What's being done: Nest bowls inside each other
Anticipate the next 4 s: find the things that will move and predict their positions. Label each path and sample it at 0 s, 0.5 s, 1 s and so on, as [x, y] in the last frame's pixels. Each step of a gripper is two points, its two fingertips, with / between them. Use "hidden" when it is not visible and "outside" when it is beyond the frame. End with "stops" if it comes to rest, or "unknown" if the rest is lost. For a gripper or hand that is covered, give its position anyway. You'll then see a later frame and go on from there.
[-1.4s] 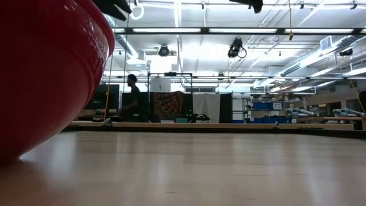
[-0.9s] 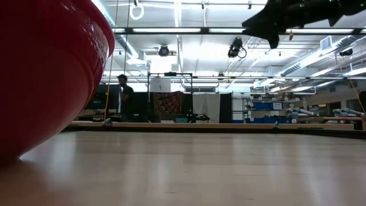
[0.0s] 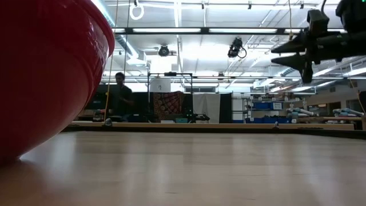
robot's left gripper: [84, 58]/[88, 51] [86, 61]/[90, 54] [93, 76]/[96, 67] [99, 66]/[99, 57] [99, 66]/[99, 62] stops
robot's right gripper: [269, 53]/[270, 61] [273, 72]/[273, 80] [273, 64]/[272, 73] stops

